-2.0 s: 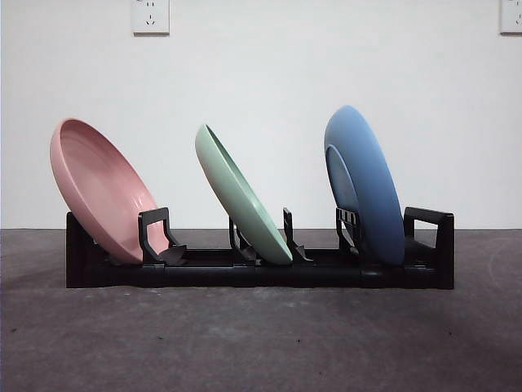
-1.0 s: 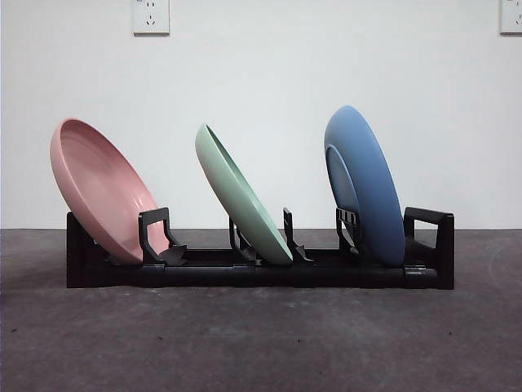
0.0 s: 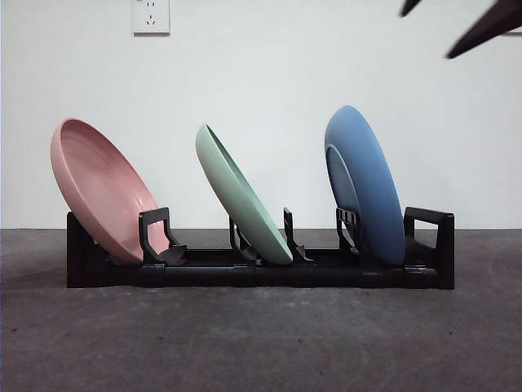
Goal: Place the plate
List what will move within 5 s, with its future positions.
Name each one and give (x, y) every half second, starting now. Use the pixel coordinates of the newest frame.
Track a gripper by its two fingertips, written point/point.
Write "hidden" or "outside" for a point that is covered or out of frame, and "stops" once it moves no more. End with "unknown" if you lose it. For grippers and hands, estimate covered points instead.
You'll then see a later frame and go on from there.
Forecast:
blue plate: (365, 185) (365, 185) (358, 180) (345, 47) (459, 41) (431, 72) (259, 204) (267, 299) (257, 327) stops
right gripper: (401, 16)/(447, 57) (324, 91)/(362, 112) (324, 117)/(334, 117) outside outside outside (228, 194)/(232, 187) (236, 318)/(244, 309) (231, 176)/(269, 178) (420, 60)/(453, 72) (475, 67)/(509, 77)

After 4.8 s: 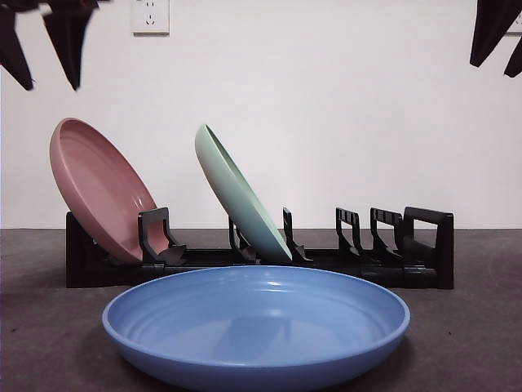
blue plate: (257, 327) (257, 327) (257, 327) (257, 327) (257, 327) (257, 327) (261, 328) (268, 331) stops
pink plate: (108, 192) (108, 190) (80, 125) (53, 67) (61, 119) (117, 196) (204, 271) (263, 304) (263, 310) stops
left gripper: (30, 89)/(76, 89) (55, 128)/(84, 132) outside outside outside outside (86, 233)/(97, 230) (106, 239)/(138, 231) (62, 193)/(124, 177) outside outside
right gripper: (475, 66)/(509, 77) (476, 67)/(510, 77) (477, 67)/(511, 77) (477, 67)/(511, 78) (477, 67)/(512, 78) (479, 68)/(513, 78) (482, 69)/(517, 79) (487, 71)/(520, 81) (481, 67)/(514, 80) (384, 42)/(414, 65) (242, 80)/(270, 102)

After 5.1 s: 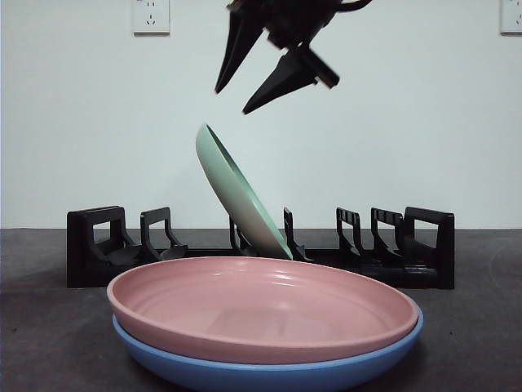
green plate: (242, 195) (242, 195) (241, 190) (246, 59) (287, 15) (313, 75) (276, 186) (271, 263) (254, 300) (266, 299) (266, 299)
right gripper: (216, 92)/(244, 113) (183, 128)/(214, 142) (193, 128)/(204, 127) outside outside (251, 2)/(258, 0) (214, 154)/(220, 146) (228, 277)/(234, 264) (214, 333)/(224, 309) (144, 68)/(204, 88) (430, 57)/(463, 60)

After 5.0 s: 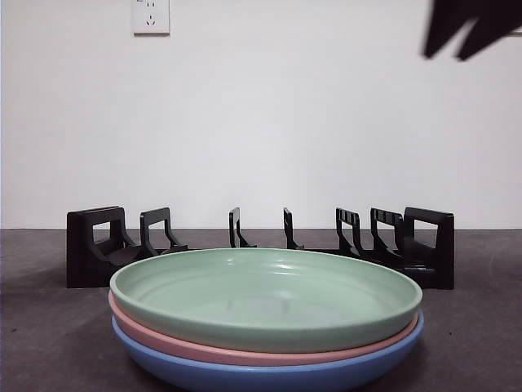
right gripper: (427, 57)/(461, 60) (498, 54)/(520, 59) (501, 52)/(520, 57) (501, 52)/(520, 57) (500, 51)/(520, 56) (501, 51)/(520, 56) (515, 37)/(520, 42) outside outside outside outside

